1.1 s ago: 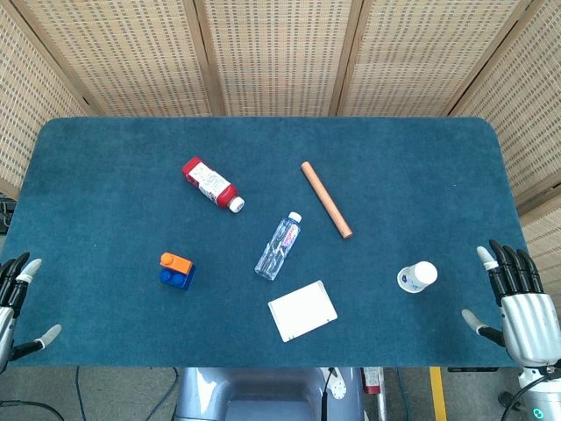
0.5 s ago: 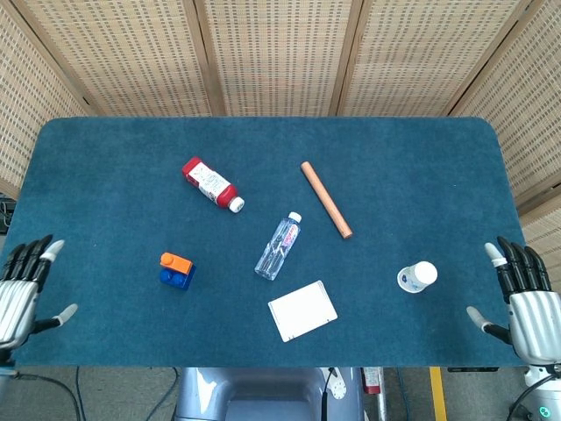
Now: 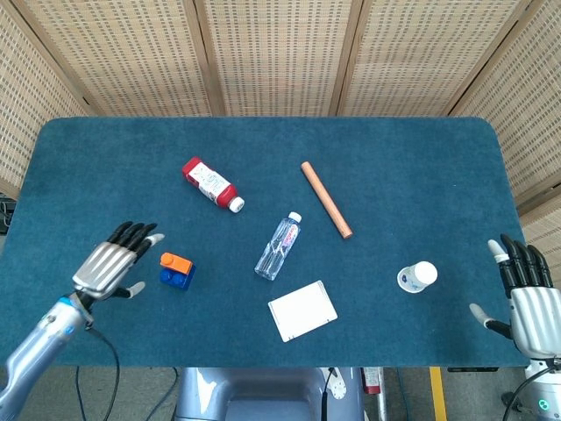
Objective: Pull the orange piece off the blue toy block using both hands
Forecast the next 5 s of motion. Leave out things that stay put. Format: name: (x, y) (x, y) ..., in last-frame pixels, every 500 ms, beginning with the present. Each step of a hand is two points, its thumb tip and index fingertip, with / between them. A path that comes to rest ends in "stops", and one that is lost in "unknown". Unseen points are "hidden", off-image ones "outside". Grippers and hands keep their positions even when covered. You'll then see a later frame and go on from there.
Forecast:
orange toy piece: (176, 262) (176, 262) (176, 262) (176, 262) (176, 249) (185, 221) (238, 211) (279, 210) (289, 210) stops
blue toy block: (178, 275) (178, 275) (178, 275) (178, 275) (183, 262) (202, 233) (256, 223) (297, 221) (307, 221) stops
left robot hand: (143, 284)/(162, 236) (156, 267)/(173, 235) (160, 270)/(176, 241) (168, 270)/(178, 251) (171, 259)/(176, 239) (181, 235)/(184, 214) (234, 227)/(237, 205) (275, 225)/(278, 204) (286, 225)/(288, 206) stops
right robot hand: (472, 306)/(490, 241) (473, 305)/(492, 240) (471, 304)/(489, 240) (471, 304)/(488, 240) (464, 302)/(480, 238) (448, 293)/(458, 229) (405, 270)/(403, 206) (354, 252)/(346, 188) (327, 245)/(316, 188) (318, 243)/(308, 195) (314, 243)/(304, 200)

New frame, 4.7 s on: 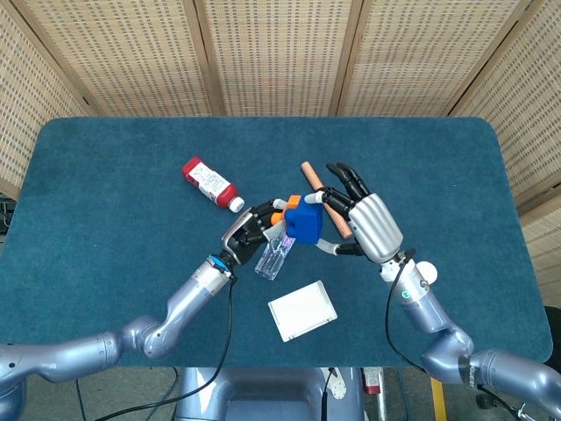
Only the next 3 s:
orange toy piece: (288, 209) (288, 209) (279, 205) (246, 193) (196, 191) (179, 204) (181, 216)
blue toy block: (304, 220) (303, 221) (308, 218) (326, 215) (349, 223) (335, 232) (332, 234)
left robot hand: (284, 224)/(286, 205) (282, 226)/(285, 206) (273, 220)/(273, 199) (241, 203)/(240, 183) (192, 200)/(194, 180) (162, 216)/(161, 171) (129, 226)/(117, 161)
right robot hand: (316, 242)/(306, 199) (312, 244)/(302, 201) (315, 241)/(306, 199) (332, 237)/(324, 196) (354, 241)/(345, 205) (364, 244)/(351, 196) (396, 258)/(387, 199)

